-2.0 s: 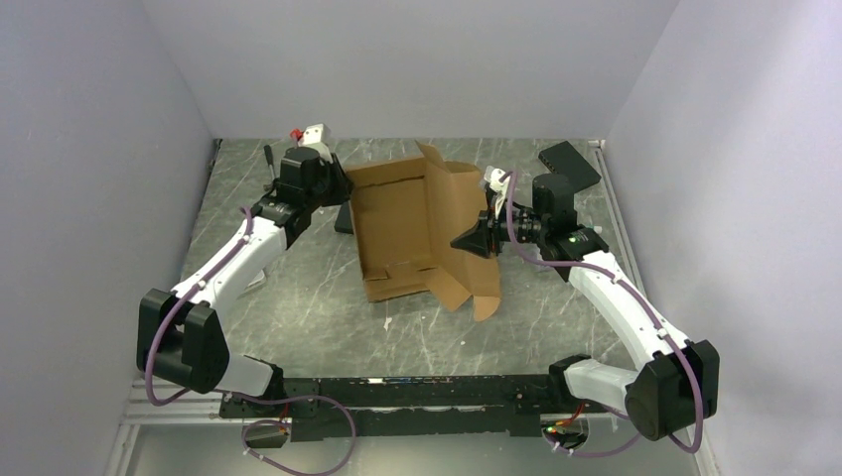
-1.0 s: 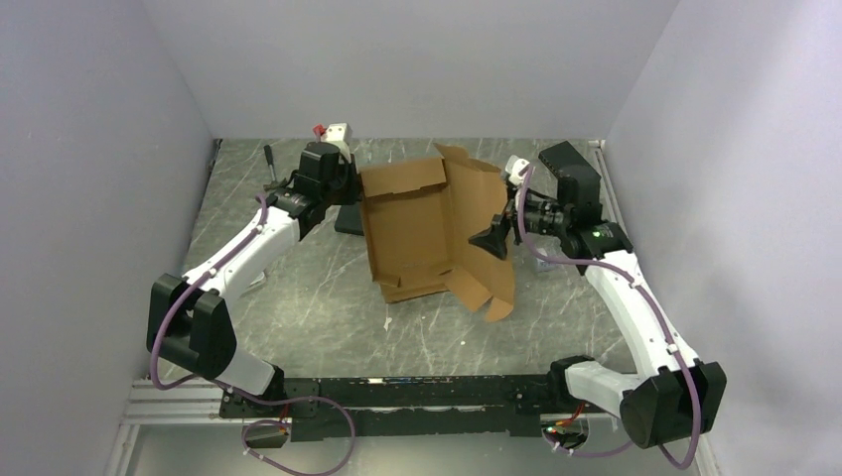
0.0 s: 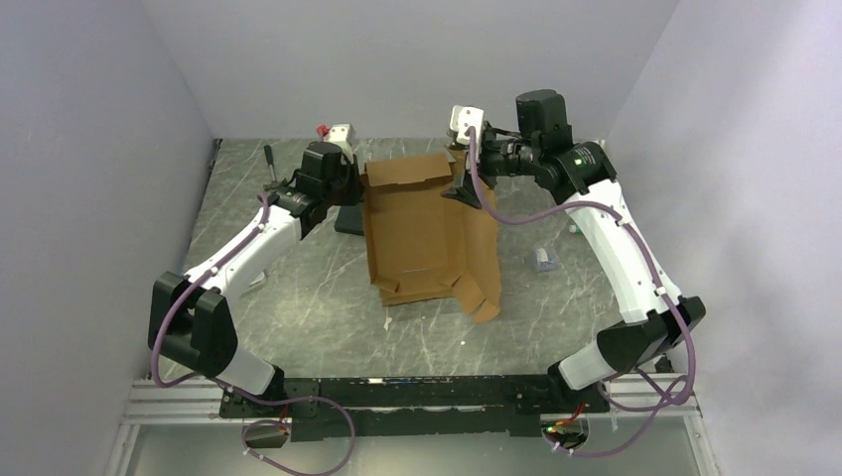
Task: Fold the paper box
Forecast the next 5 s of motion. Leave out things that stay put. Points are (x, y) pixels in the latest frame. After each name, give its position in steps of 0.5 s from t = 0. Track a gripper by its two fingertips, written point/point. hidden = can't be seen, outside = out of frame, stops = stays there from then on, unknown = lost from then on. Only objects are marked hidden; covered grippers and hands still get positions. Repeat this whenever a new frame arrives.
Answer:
brown cardboard box: (433, 234) (441, 233) (451, 233) (458, 237) (461, 234) (465, 231) (466, 230) (465, 230) (466, 228) (471, 219) (467, 217)
robot's left gripper: (364, 189)/(364, 189) (366, 187)/(366, 187) (368, 185)/(368, 185) (367, 185)/(367, 185) (363, 190)/(363, 190) (362, 190)/(362, 190) (361, 191)/(361, 191) (360, 191)/(360, 191) (358, 192)/(358, 192) (350, 193)/(358, 193) (310, 201)/(343, 202)
robot's right gripper: (442, 193)/(451, 148) (461, 194)/(480, 154) (481, 199)/(497, 176) (499, 201)/(520, 169) (531, 186)/(562, 162) (571, 207)/(596, 202) (558, 211)/(574, 204) (548, 211)/(560, 204) (543, 211)/(544, 211) (548, 205)/(549, 205) (537, 207)/(537, 206)

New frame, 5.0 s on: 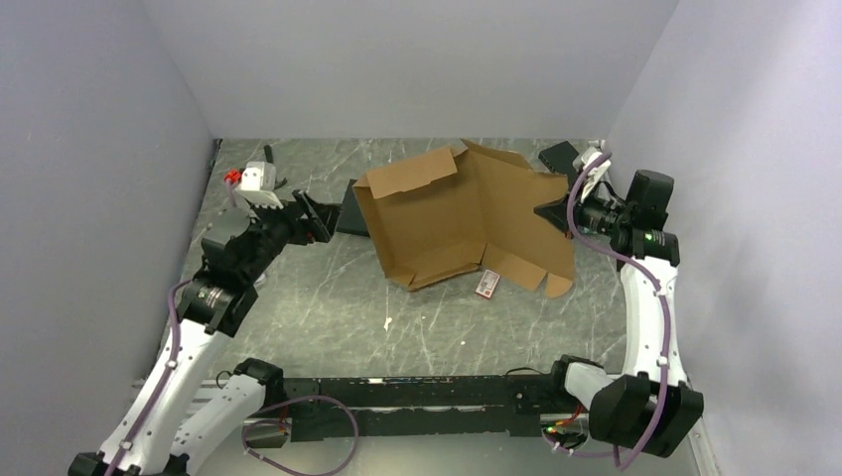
robot's left gripper: (309, 203)/(342, 204) (325, 205)/(356, 197) (341, 208)/(366, 196) (344, 202)/(368, 189) (349, 204)/(372, 186) (363, 210)/(384, 192) (370, 216)/(394, 205) (367, 207)/(387, 201) (360, 198)/(375, 196) (369, 185)/(369, 185) (366, 179)/(370, 179)
robot's right gripper: (536, 207)/(536, 207) (526, 205)/(526, 204) (514, 213)/(515, 212) (515, 213)/(515, 213) (507, 218)/(507, 218) (504, 220)/(504, 220) (503, 220)/(503, 220) (501, 221)/(501, 221) (496, 224)/(497, 224) stops

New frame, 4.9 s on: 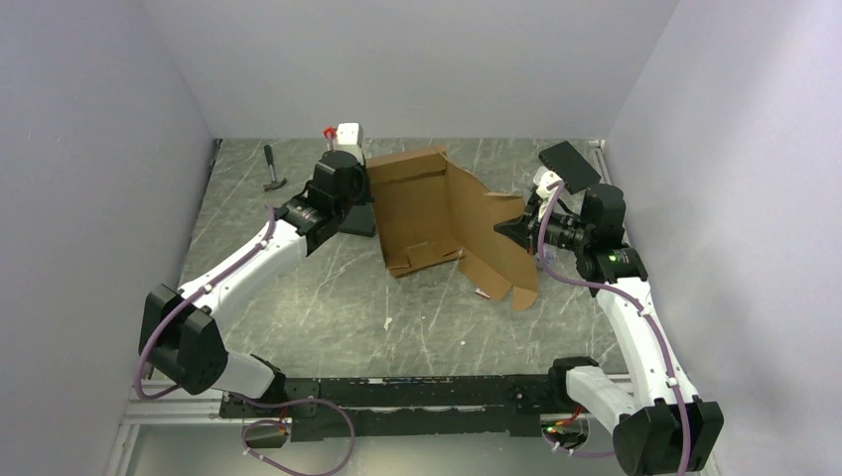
brown cardboard box: (451, 221) (451, 221) (447, 220) (448, 226) (451, 233) (459, 236) (467, 233) (467, 232) (465, 236) (467, 249) (471, 285)
robot's left gripper: (366, 179)/(369, 179) (366, 181)/(374, 181) (361, 175)/(369, 175) (361, 172)/(361, 172) (369, 174)/(369, 174) (371, 175)/(371, 175) (374, 178)/(374, 178) (375, 179)/(375, 179) (374, 185)/(374, 185) (349, 183)/(374, 183) (335, 259)/(365, 256)
robot's right gripper: (495, 226)/(495, 225) (493, 227)/(494, 226) (491, 227)/(492, 226) (487, 229)/(487, 228) (483, 240)/(497, 213) (489, 204)/(507, 161) (433, 209)/(437, 167) (429, 187)/(430, 166) (428, 173)/(428, 172) (434, 179)/(434, 178) (452, 212)/(452, 211)

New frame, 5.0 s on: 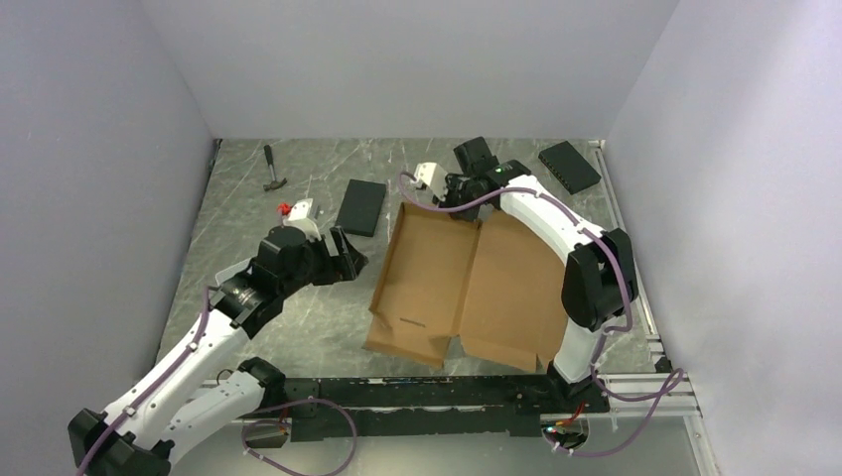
brown cardboard box: (471, 288) (474, 309) (475, 313) (475, 313) (474, 313) (474, 311) (474, 309) (476, 302) (479, 291) stops
robot's left gripper: (336, 262)/(366, 258) (355, 276)/(382, 271) (369, 280)/(390, 275) (374, 280)/(393, 275) (374, 279)/(395, 274) (359, 268)/(388, 262) (350, 281)/(378, 269) (367, 280)/(393, 274) (354, 261)/(383, 255) (354, 316)/(370, 307) (364, 335)/(381, 322)
robot's right gripper: (452, 218)/(453, 217) (455, 246)/(456, 244) (451, 254)/(454, 246) (445, 254)/(447, 250) (446, 251)/(448, 246) (443, 256)/(452, 239) (447, 244)/(453, 235) (454, 232)/(460, 225) (464, 224)/(480, 211) (448, 300)/(444, 269) (442, 330)/(432, 305)

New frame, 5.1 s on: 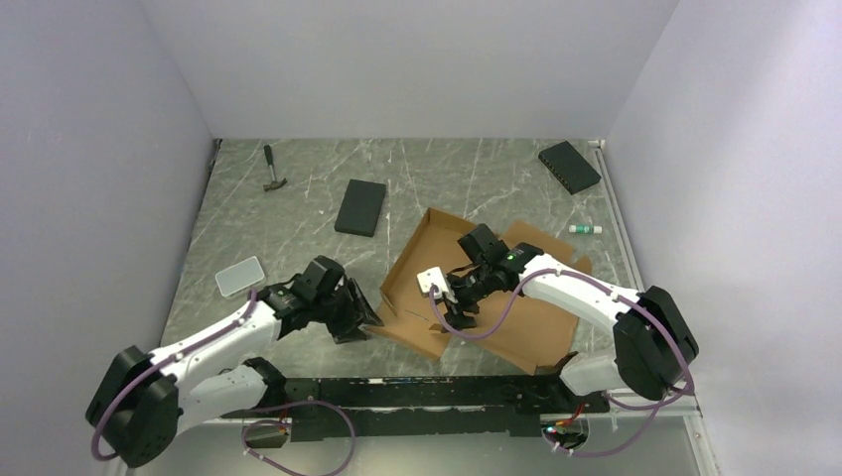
brown cardboard box: (479, 291) (488, 280) (488, 278) (488, 276) (478, 272) (477, 274) (482, 275) (488, 277) (493, 277) (497, 277) (500, 277)
robot's left gripper: (366, 335)/(382, 323) (381, 297)/(381, 297) (375, 280)/(375, 280) (377, 276)/(377, 276) (364, 277)/(379, 265) (355, 308)/(375, 290) (379, 279)/(398, 261) (389, 274)/(406, 255) (399, 266)/(413, 248) (405, 257)/(417, 240) (412, 258)/(424, 245)
robot's right gripper: (442, 331)/(432, 306) (430, 332)/(421, 305) (404, 314)/(408, 284) (400, 305)/(405, 291) (402, 288)/(403, 287) (410, 274)/(411, 274) (416, 270)/(416, 270) (421, 268)/(421, 267) (424, 264)/(426, 264) (431, 252)/(441, 244) (447, 248)/(455, 238)

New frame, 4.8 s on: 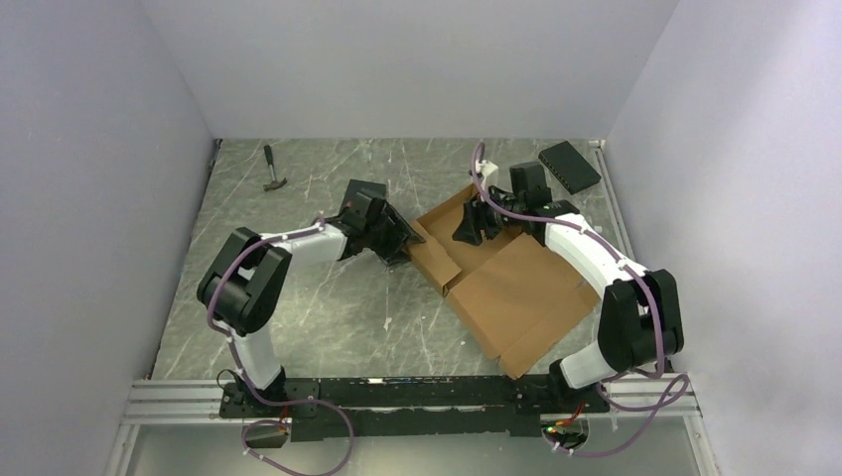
brown cardboard box: (500, 277) (500, 277) (494, 272) (494, 277) (497, 285) (497, 287) (496, 287) (491, 288) stops
robot's left gripper: (410, 257)/(424, 241) (412, 261)/(421, 253) (416, 264)/(417, 263) (414, 261)/(414, 261) (403, 268)/(410, 264) (396, 264)/(416, 255) (374, 230)/(406, 225) (401, 193)/(425, 199) (427, 206)/(443, 217) (431, 222)/(433, 224) (414, 227)/(414, 227)
robot's right gripper: (452, 237)/(463, 227) (441, 262)/(441, 261) (435, 278)/(436, 278) (435, 255)/(439, 247) (435, 261)/(439, 251) (435, 261)/(439, 251) (447, 262)/(451, 245) (492, 260)/(504, 227) stops

